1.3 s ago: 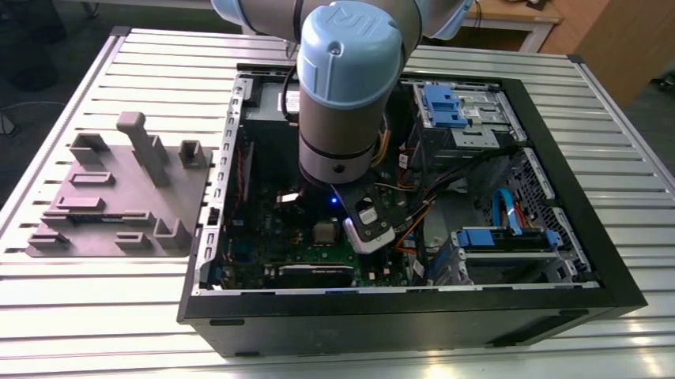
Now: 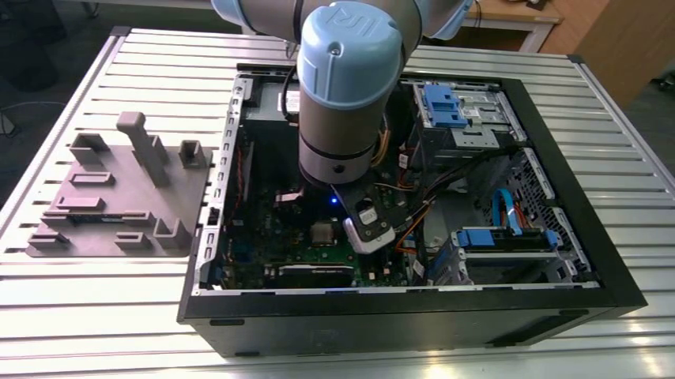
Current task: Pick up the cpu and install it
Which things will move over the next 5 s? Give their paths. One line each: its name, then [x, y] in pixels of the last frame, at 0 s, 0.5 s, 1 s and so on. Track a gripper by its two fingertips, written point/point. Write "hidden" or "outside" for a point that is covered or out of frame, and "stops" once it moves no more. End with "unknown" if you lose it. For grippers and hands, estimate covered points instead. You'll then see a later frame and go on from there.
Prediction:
gripper: [347, 239]/[313, 239] [347, 239]/[313, 239] [344, 239]/[316, 240] [342, 239]/[318, 240] [342, 239]/[318, 240] [345, 239]/[315, 239] [345, 238]/[315, 239] [344, 236]/[317, 237] [338, 234]/[323, 234] [331, 233]/[330, 233] [331, 233]/[330, 233]

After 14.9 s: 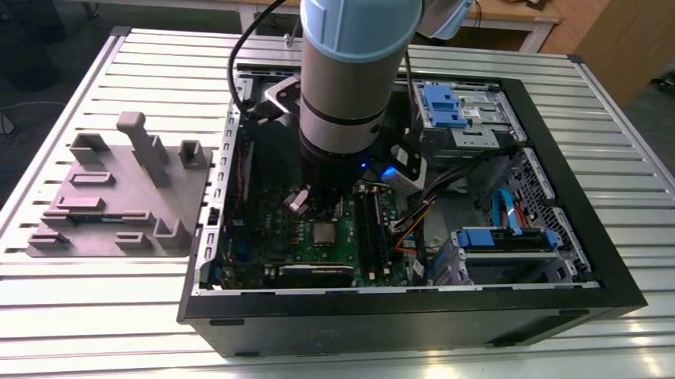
gripper: [329, 217]/[329, 217] [330, 217]/[330, 217] [333, 215]/[333, 215] [336, 211]/[336, 211] [337, 206]/[337, 206] [338, 203]/[338, 203] [337, 203]/[337, 203] [338, 203]/[338, 203] [341, 200]/[340, 201] [344, 197]/[343, 197] [346, 195]/[346, 195]

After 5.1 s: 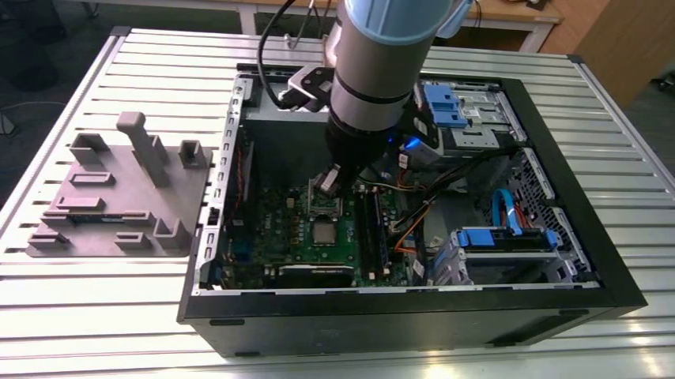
gripper: [346, 194]/[346, 194] [347, 188]/[347, 188] [347, 189]/[347, 189] [351, 189]/[351, 190] [352, 190]/[352, 190] [353, 190]/[353, 190] [354, 190]/[354, 190] stops

